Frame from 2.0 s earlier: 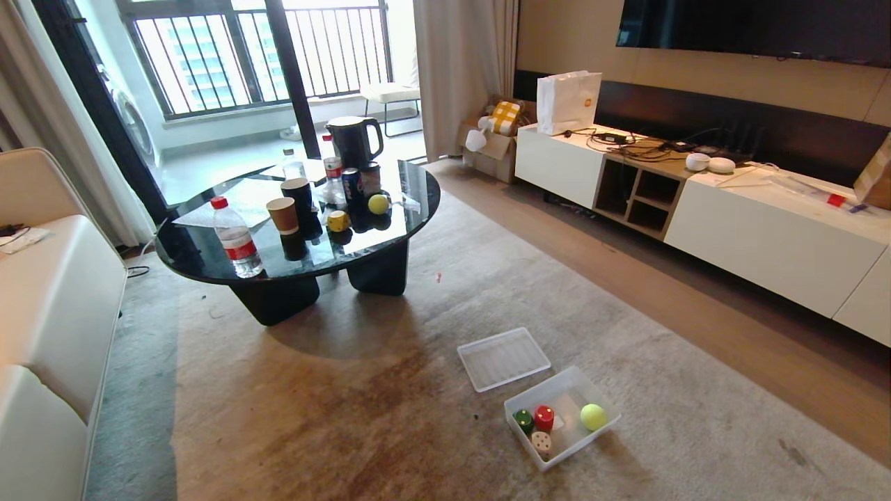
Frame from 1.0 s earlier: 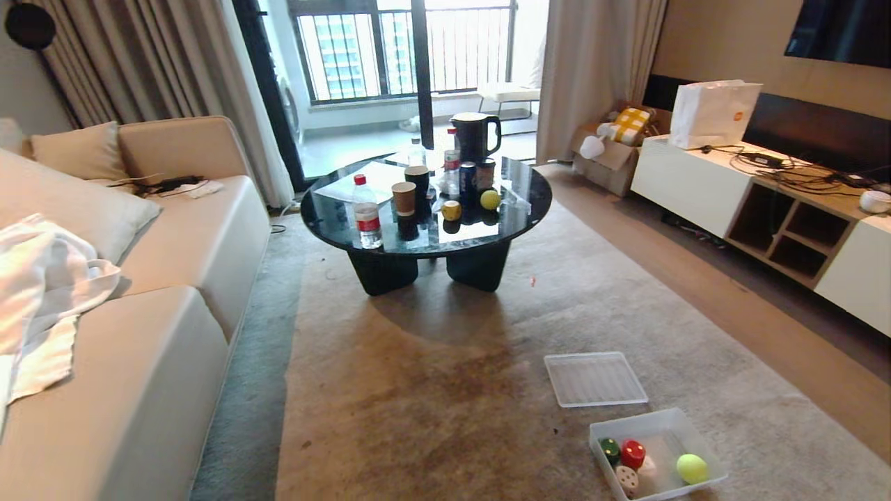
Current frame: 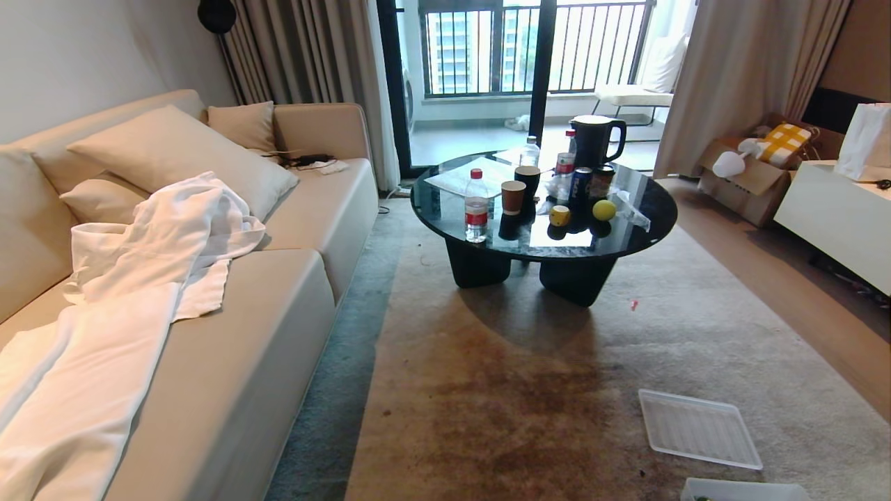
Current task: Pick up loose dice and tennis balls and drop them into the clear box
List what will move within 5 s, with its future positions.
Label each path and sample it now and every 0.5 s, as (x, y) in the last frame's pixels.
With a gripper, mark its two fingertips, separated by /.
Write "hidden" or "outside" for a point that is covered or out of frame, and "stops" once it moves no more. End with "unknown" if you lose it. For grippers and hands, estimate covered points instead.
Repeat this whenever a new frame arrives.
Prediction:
yellow die: (560, 216) (571, 232) (582, 249) (595, 272) (614, 302) (635, 336) (652, 363) (659, 375) (666, 386) (675, 390) (690, 385)
black paper cup: (526, 182) (534, 194) (542, 206) (550, 221) (560, 239) (571, 259) (580, 276) (584, 282) (587, 289) (593, 285) (604, 269)
clear bottle with white cap: (529, 160) (536, 170) (543, 180) (551, 195) (561, 212) (571, 229) (579, 244) (582, 249) (585, 255) (590, 248) (602, 228)
blue Pepsi can: (579, 184) (591, 198) (603, 212) (617, 228) (635, 249) (654, 272) (670, 291) (676, 298) (683, 305) (694, 302) (713, 289)
crumpled clear plastic bag: (561, 186) (571, 200) (582, 213) (593, 229) (608, 248) (623, 270) (636, 287) (641, 293) (646, 300) (654, 297) (671, 282)

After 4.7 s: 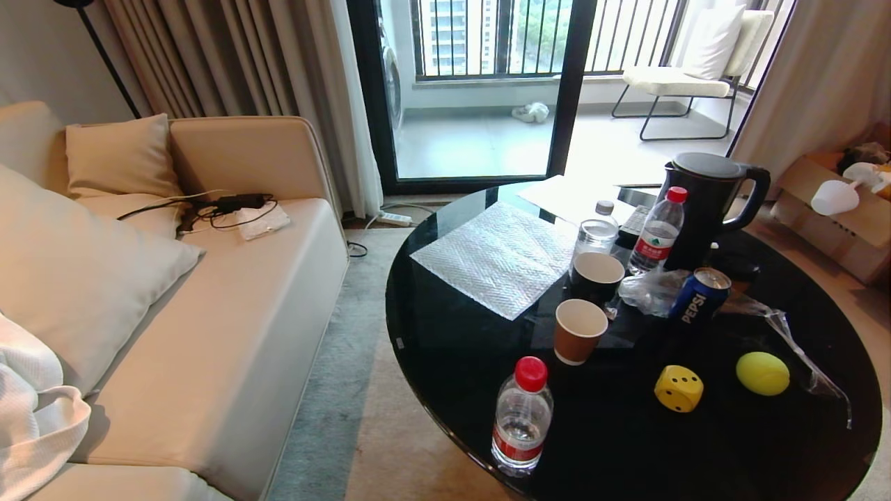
yellow die: (679, 388) (696, 384) (705, 382) (714, 381) stops
black paper cup: (596, 280) (607, 263) (615, 255) (622, 248) stops
clear bottle with white cap: (593, 241) (606, 221) (614, 209) (620, 200) stops
blue Pepsi can: (699, 298) (720, 285) (732, 278) (741, 273) stops
crumpled clear plastic bag: (659, 292) (677, 277) (687, 269) (696, 262) stops
robot's right gripper: outside outside outside outside outside outside (778, 371)/(779, 371) (734, 373)/(763, 367) (734, 383)/(789, 365) (713, 366)/(777, 347) (699, 376)/(763, 357)

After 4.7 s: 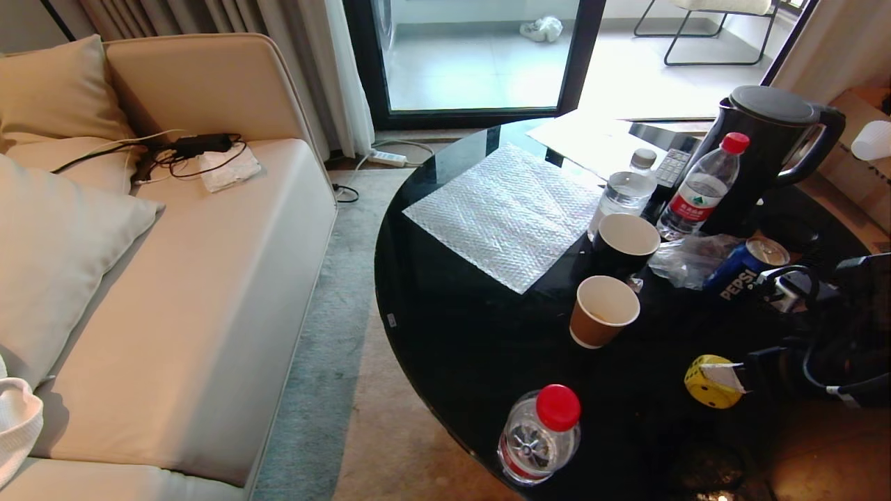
yellow die: (714, 381) (714, 381) (714, 381) (717, 380) (721, 380) (736, 380) (698, 327) (668, 281) (663, 270) stops
robot's right gripper: (704, 368)/(768, 350) (696, 374)/(760, 354) (692, 380)/(756, 360) (691, 386)/(752, 366) (702, 383)/(741, 370) (715, 383)/(756, 370) (742, 378)/(777, 367) (825, 405)/(827, 405) (881, 463)/(883, 462) outside (885, 428)/(887, 427)

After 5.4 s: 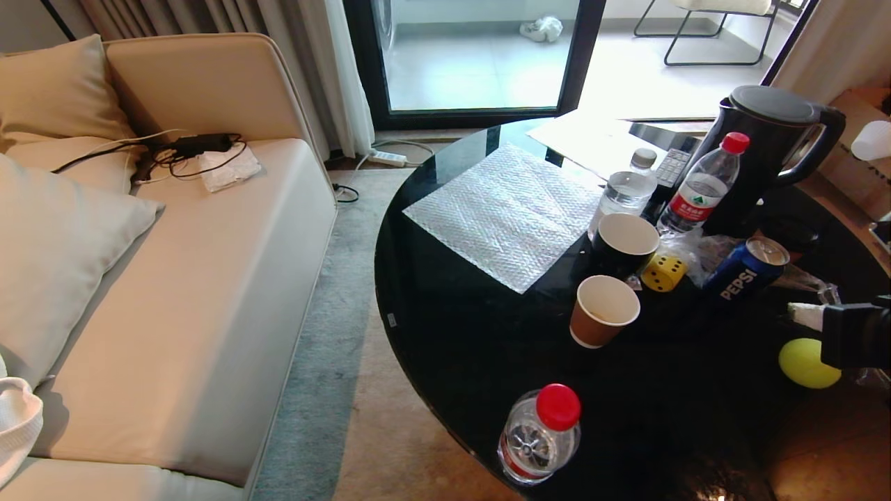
robot's right gripper: (796, 308)/(797, 308) (706, 263)/(710, 262) (671, 266)/(709, 253) (667, 274)/(714, 256) (655, 282)/(701, 265) (648, 294)/(692, 277) (653, 270)/(699, 250) (654, 274)/(700, 250) (643, 275)/(686, 252) (639, 269)/(682, 246) (644, 272)/(677, 252)

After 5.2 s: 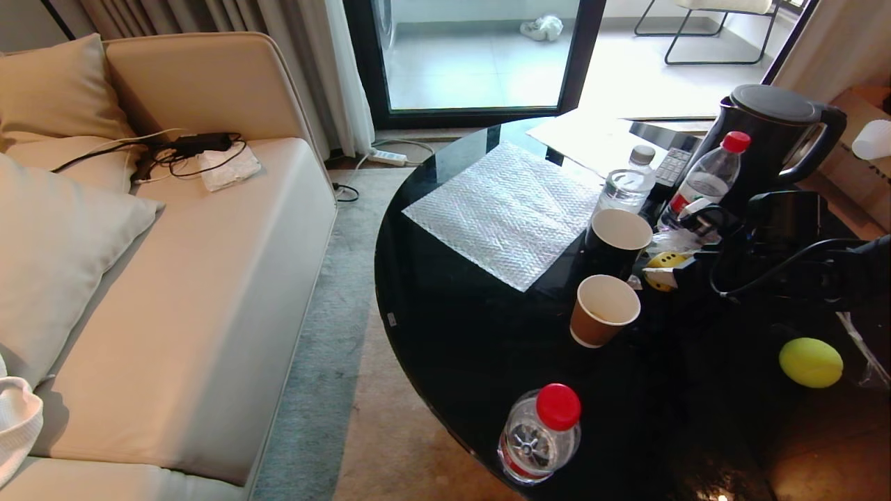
yellow die: (668, 270) (683, 284) (699, 315) (685, 309) (681, 308) (681, 308) (681, 308) (682, 308) (705, 311) (720, 313) hidden
robot's right gripper: (650, 270)/(673, 255) (663, 280)/(685, 264) (681, 311)/(706, 300) (668, 297)/(695, 292) (657, 303)/(690, 297) (655, 303)/(702, 294) (651, 303)/(704, 292) (654, 301)/(697, 293) (666, 301)/(696, 294) (724, 322)/(762, 313) (841, 457)/outside

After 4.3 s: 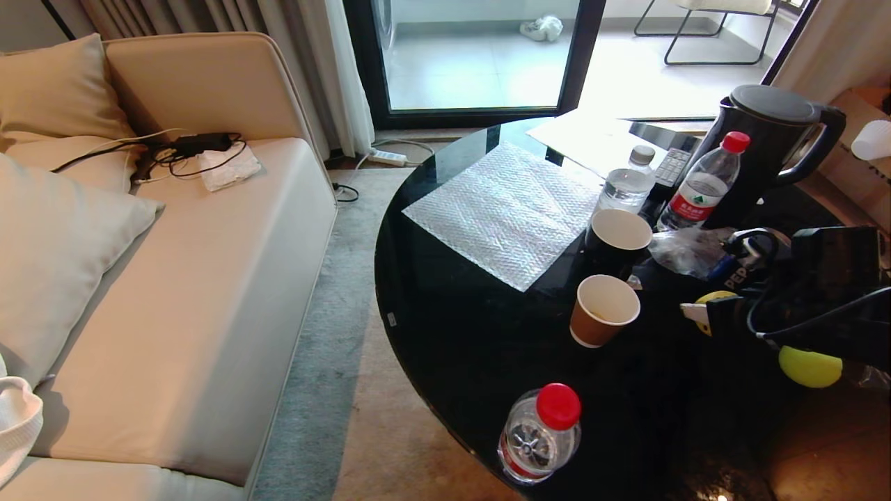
black paper cup: (615, 242) (615, 242) (615, 242) (615, 242) (613, 244) (607, 251) (594, 269) (585, 284) stops
clear bottle with white cap: (621, 195) (621, 195) (621, 195) (621, 195) (619, 198) (611, 208) (596, 231) (588, 248) stops
blue Pepsi can: (746, 263) (746, 263) (746, 263) (746, 263) (743, 264) (732, 270) (709, 285) (693, 298) stops
crumpled clear plastic bag: (693, 253) (693, 253) (693, 253) (693, 253) (691, 255) (682, 262) (662, 279) (649, 292) stops
robot's right gripper: (688, 306)/(721, 299) (788, 384)/(834, 374) outside outside stops

